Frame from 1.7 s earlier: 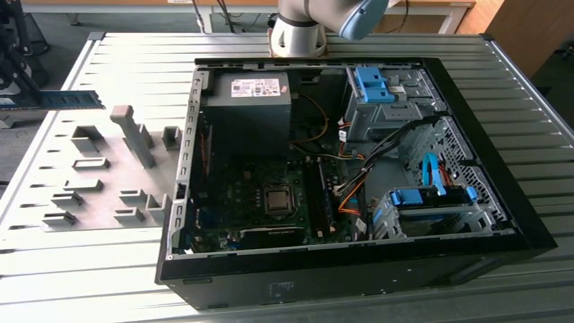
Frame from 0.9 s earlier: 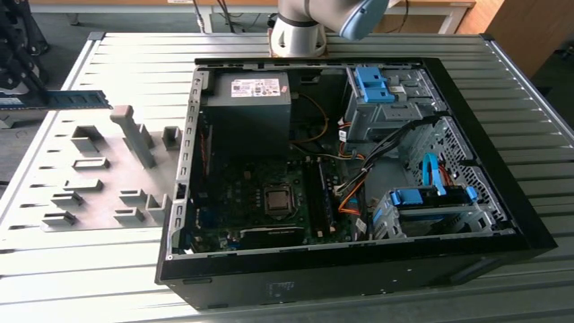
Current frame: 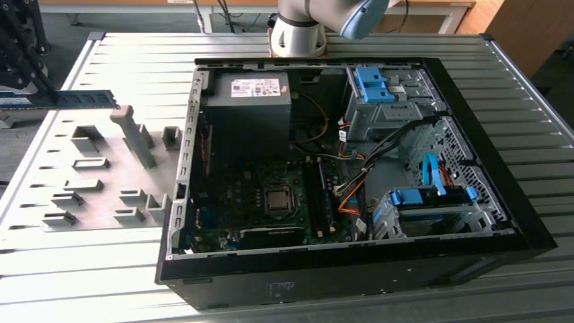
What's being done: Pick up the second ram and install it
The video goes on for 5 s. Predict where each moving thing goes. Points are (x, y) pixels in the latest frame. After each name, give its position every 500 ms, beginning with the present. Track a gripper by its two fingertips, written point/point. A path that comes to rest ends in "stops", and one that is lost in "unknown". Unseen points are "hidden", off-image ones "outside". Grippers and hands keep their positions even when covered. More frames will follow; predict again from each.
blue RAM stick: (49, 100) (53, 100) (57, 100) (62, 100) (67, 100) (72, 100) (76, 100) (80, 100) (83, 99) (87, 99) (92, 99)
gripper: (52, 100)/(51, 102) (56, 100)/(54, 102) (61, 100)/(59, 102) (64, 100)/(63, 102) (68, 100)/(67, 102) (72, 100)/(71, 102) (76, 100)/(74, 102) (79, 100)/(78, 102) (83, 100)/(82, 102) (88, 100)/(86, 102) (92, 100)/(91, 102)

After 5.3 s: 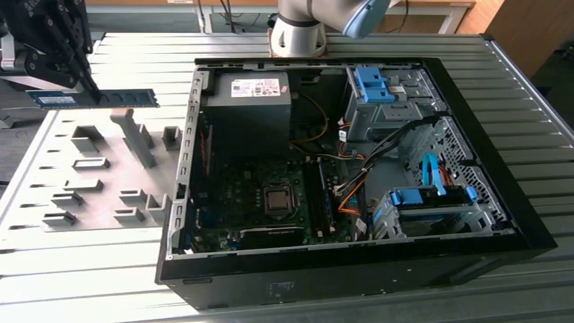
blue RAM stick: (94, 99) (99, 99) (103, 99) (108, 99) (113, 98) (117, 98) (121, 98) (126, 98) (131, 98) (135, 98) (139, 98)
gripper: (95, 100)/(93, 102) (99, 100)/(98, 102) (103, 100)/(102, 102) (107, 100)/(106, 102) (112, 100)/(111, 102) (116, 99)/(115, 102) (120, 99)/(120, 102) (125, 99)/(124, 102) (129, 99)/(128, 102) (134, 99)/(133, 102) (138, 99)/(137, 102)

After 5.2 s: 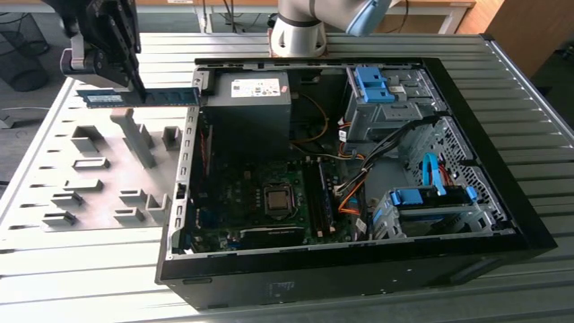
blue RAM stick: (141, 98) (147, 97) (152, 97) (158, 97) (166, 97) (174, 96) (182, 96) (190, 96) (197, 96) (205, 96) (213, 95)
gripper: (140, 99)/(139, 102) (144, 99)/(144, 101) (149, 99)/(149, 101) (156, 99)/(155, 101) (163, 99)/(162, 101) (170, 99)/(170, 101) (178, 99)/(178, 101) (186, 99)/(186, 101) (194, 99)/(193, 101) (201, 98)/(201, 101) (210, 98)/(209, 101)

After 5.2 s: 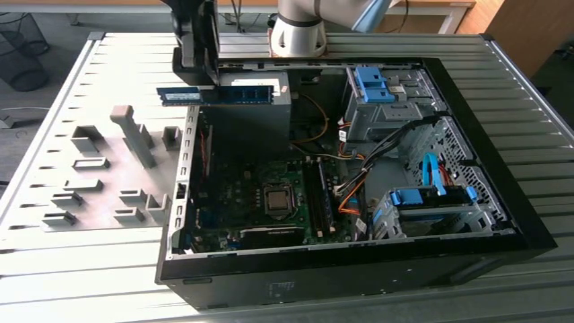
blue RAM stick: (216, 95) (224, 95) (233, 95) (242, 95) (255, 95) (267, 95) (280, 94) (295, 94) (309, 93) (317, 93) (322, 93)
gripper: (212, 98)/(212, 100) (220, 98)/(220, 100) (228, 98)/(228, 100) (238, 98)/(238, 100) (249, 98)/(249, 100) (262, 98)/(262, 100) (275, 97)/(275, 99) (290, 97)/(290, 99) (304, 97)/(304, 99) (314, 97)/(314, 99) (315, 97)/(316, 99)

